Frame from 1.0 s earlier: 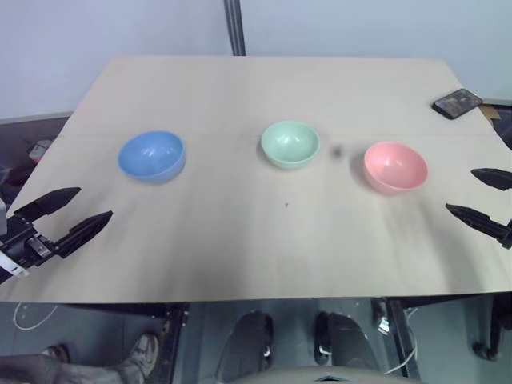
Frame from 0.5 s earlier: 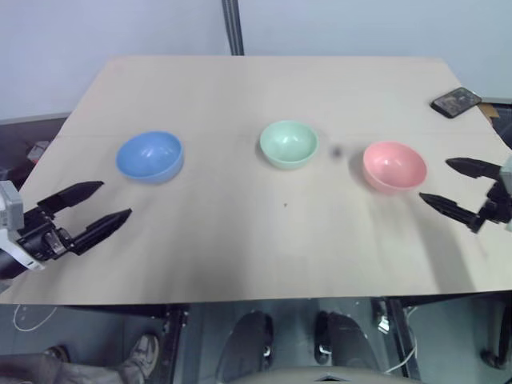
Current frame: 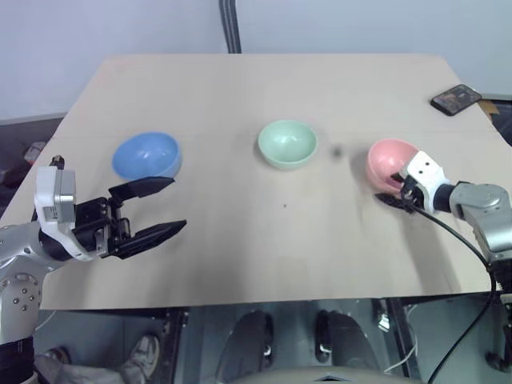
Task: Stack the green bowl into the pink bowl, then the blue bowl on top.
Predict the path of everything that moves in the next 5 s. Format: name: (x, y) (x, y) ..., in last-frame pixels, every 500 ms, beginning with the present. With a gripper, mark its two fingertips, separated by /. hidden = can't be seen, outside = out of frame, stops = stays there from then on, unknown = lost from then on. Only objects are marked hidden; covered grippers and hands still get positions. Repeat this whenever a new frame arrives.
pink bowl: (395, 166) (367, 164) (305, 208) (292, 209) (292, 209) (289, 210) (289, 210) (294, 210) (298, 209) stops
green bowl: (289, 144) (284, 144) (284, 144) (279, 144) (277, 144) (282, 128) (309, 162) (296, 206) stops
blue bowl: (146, 158) (143, 158) (143, 158) (137, 161) (137, 161) (133, 163) (132, 163) (138, 161) (141, 159) (124, 156) (189, 142)
left gripper: (175, 180)/(187, 221) (178, 183)/(192, 222) (182, 183)/(197, 221) (184, 186)/(200, 222) (181, 196)/(200, 233) (178, 194)/(198, 230) (178, 185)/(198, 218) (167, 166)/(196, 189) (146, 164)/(174, 184) (112, 161)/(129, 173) (176, 158)/(190, 169)
right gripper: (390, 176)/(374, 194) (362, 181)/(352, 190) (300, 226)/(302, 246) (300, 126)/(290, 166) (277, 142)/(270, 173) (279, 147)/(276, 157) (311, 188)/(310, 197) (282, 187)/(281, 223) (320, 149)/(311, 182) (310, 134)/(300, 168) (333, 133)/(320, 164)

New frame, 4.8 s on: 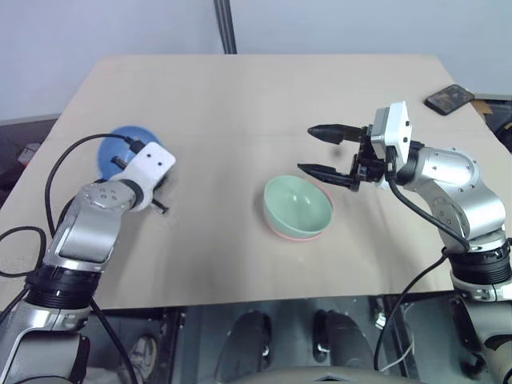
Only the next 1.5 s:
blue bowl: (130, 154) (276, 124) (301, 201) (302, 199)
left gripper: (113, 158)/(128, 170) (270, 157)/(284, 168) (294, 194)/(283, 220) (241, 146)/(254, 186)
right gripper: (307, 130)/(297, 165) (372, 136)/(354, 163) (397, 136)/(374, 162) (390, 162)/(370, 189)

